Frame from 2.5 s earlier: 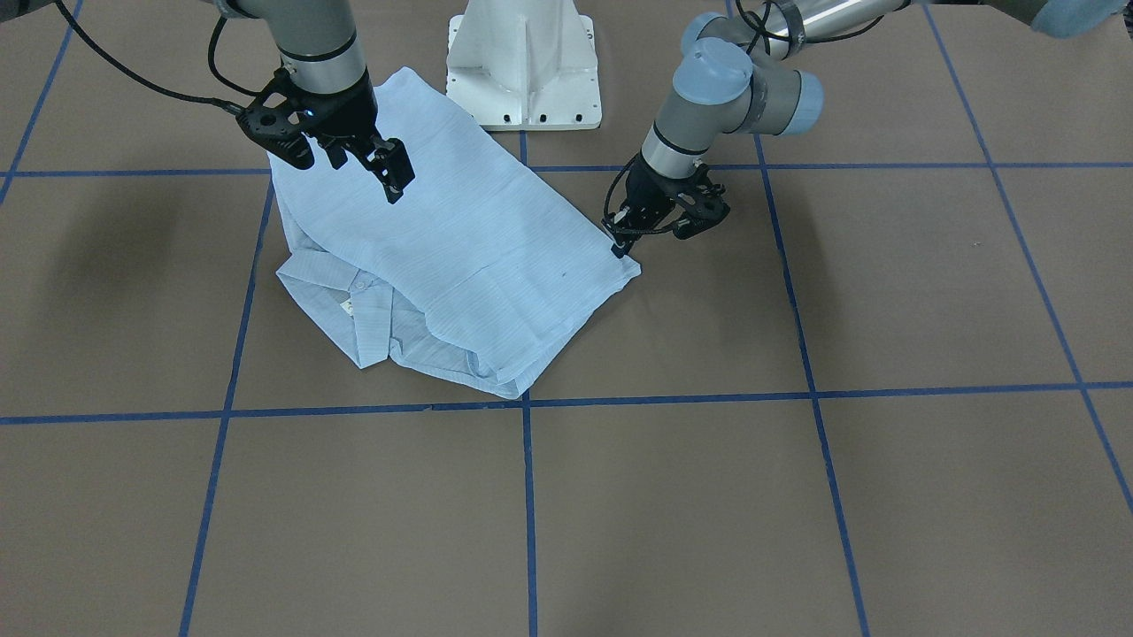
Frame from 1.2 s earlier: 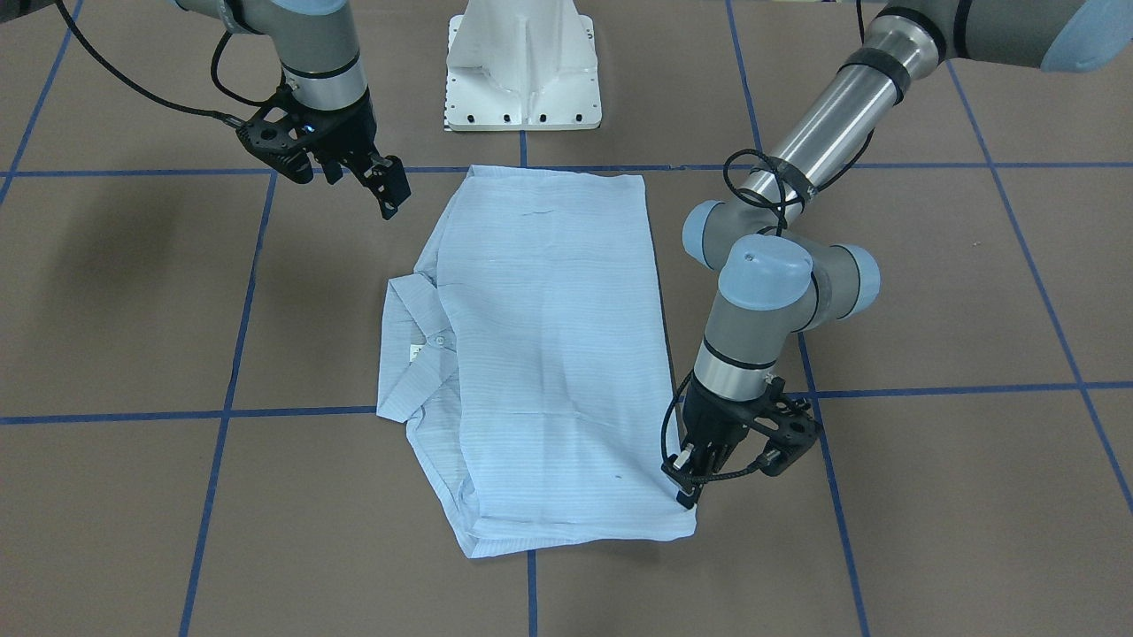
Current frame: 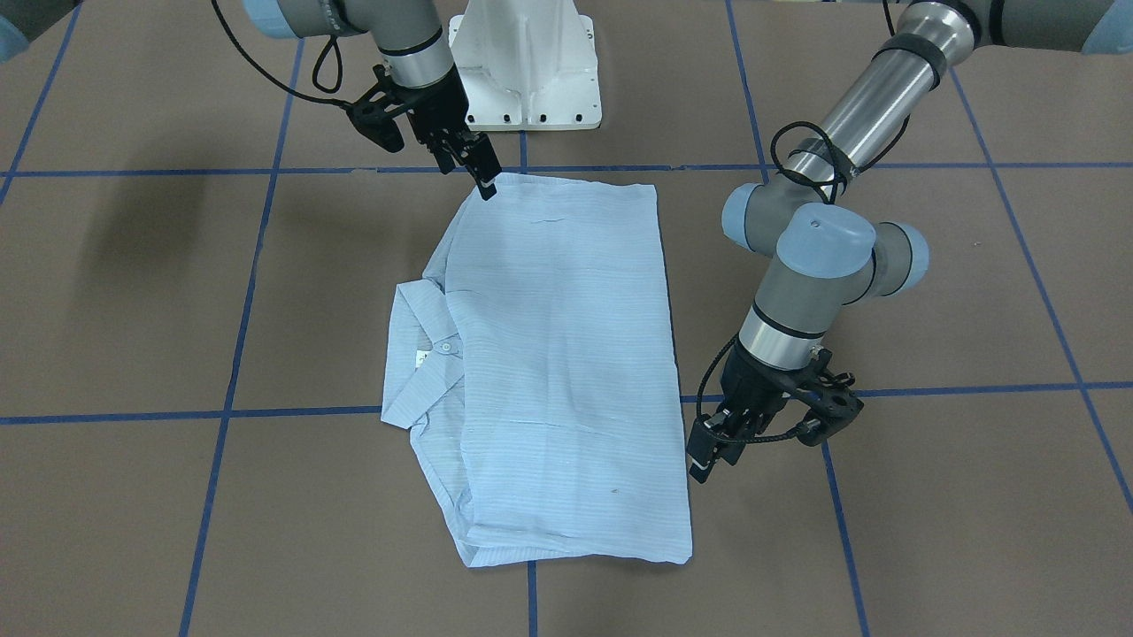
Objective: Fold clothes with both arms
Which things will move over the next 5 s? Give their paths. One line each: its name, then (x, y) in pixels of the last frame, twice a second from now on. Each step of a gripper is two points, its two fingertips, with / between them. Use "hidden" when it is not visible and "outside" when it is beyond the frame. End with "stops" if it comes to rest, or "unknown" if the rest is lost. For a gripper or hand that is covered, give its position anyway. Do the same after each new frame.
light blue shirt: (545, 373) (545, 373) (545, 373) (545, 373) (545, 373) (545, 373) (545, 373) (544, 368) (542, 362) (538, 353) (536, 350)
robot's left gripper: (726, 463)/(697, 479) (736, 455)/(708, 470) (738, 453)/(710, 468) (738, 453)/(710, 468) (738, 453)/(710, 468) (739, 453)/(711, 468) (747, 451)/(719, 466) (740, 430)/(714, 443) (692, 285)/(673, 292) (650, 197)/(634, 203) (640, 180)/(624, 188)
robot's right gripper: (489, 197)/(451, 173) (508, 196)/(480, 169) (513, 203)/(486, 175) (506, 200)/(480, 171) (504, 197)/(480, 169) (498, 193)/(488, 181) (495, 185)/(495, 185) (492, 181)/(492, 180) (478, 172)/(478, 172) (469, 157)/(469, 156) (468, 154)/(468, 154)

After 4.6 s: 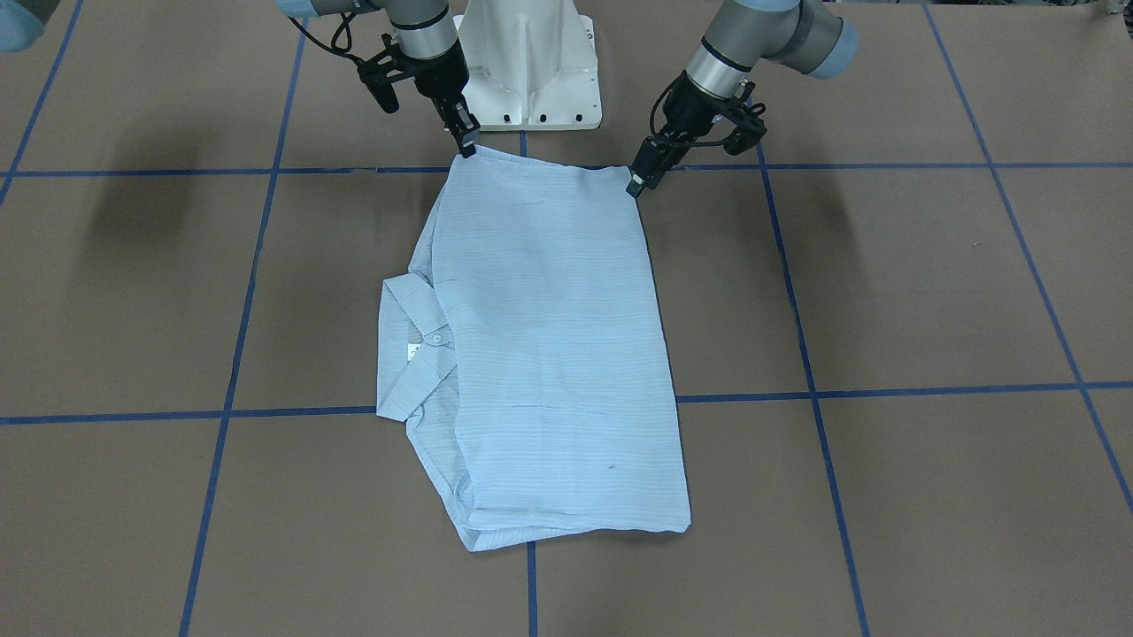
light blue shirt: (536, 350) (536, 350) (536, 349) (536, 349) (536, 349) (535, 345) (532, 337) (529, 328) (529, 335) (531, 357) (538, 384)
robot's left gripper: (646, 190)/(630, 197) (639, 179)/(623, 186) (634, 173)/(618, 181) (632, 171)/(617, 178) (629, 173)/(620, 178) (620, 173)/(620, 173) (607, 151)/(607, 151) (598, 122)/(598, 122) (599, 138)/(599, 138) (608, 233)/(608, 233) (654, 355)/(653, 355)
robot's right gripper: (469, 156)/(469, 155) (468, 154)/(468, 154) (467, 155)/(467, 154) (467, 155)/(467, 155) (468, 154)/(468, 154) (468, 153)/(468, 153) (463, 143)/(463, 143) (457, 123)/(456, 123) (445, 150)/(445, 150) (439, 220)/(439, 219) (452, 352)/(452, 352)

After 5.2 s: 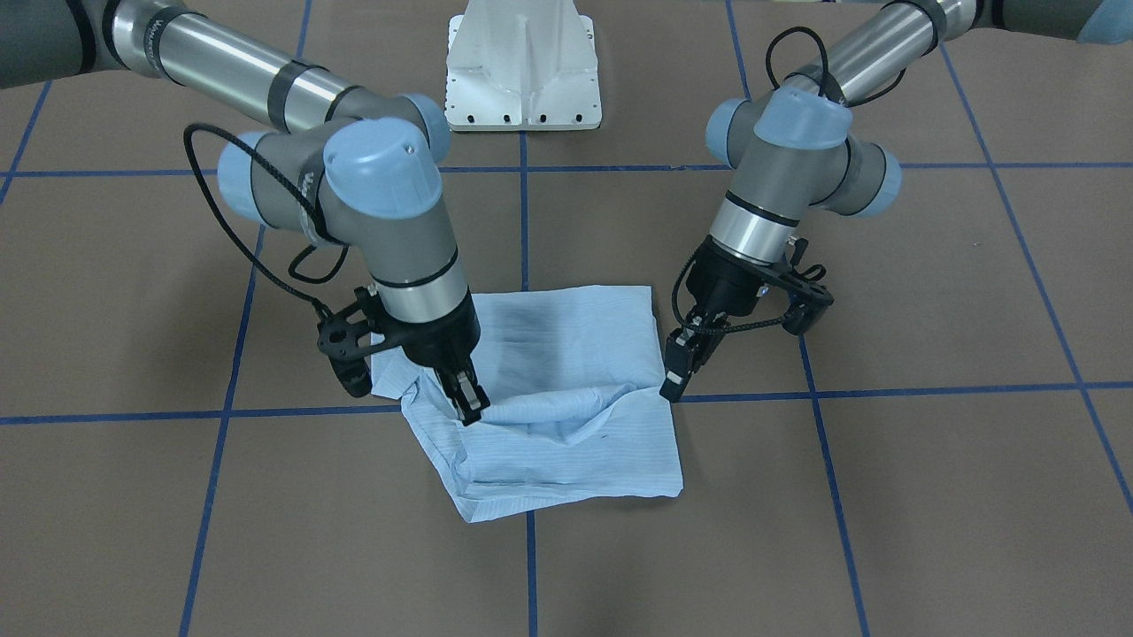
robot's left gripper: (668, 400)/(668, 400) (694, 471)/(694, 471) (721, 481)/(710, 488) (802, 471)/(754, 481) (1004, 464)/(937, 454) outside/(1121, 383) outside outside outside outside outside
robot's right gripper: (471, 419)/(471, 418) (479, 502)/(479, 501) (483, 517)/(471, 496) (368, 537)/(326, 489) (112, 528)/(53, 500) outside outside outside outside outside outside

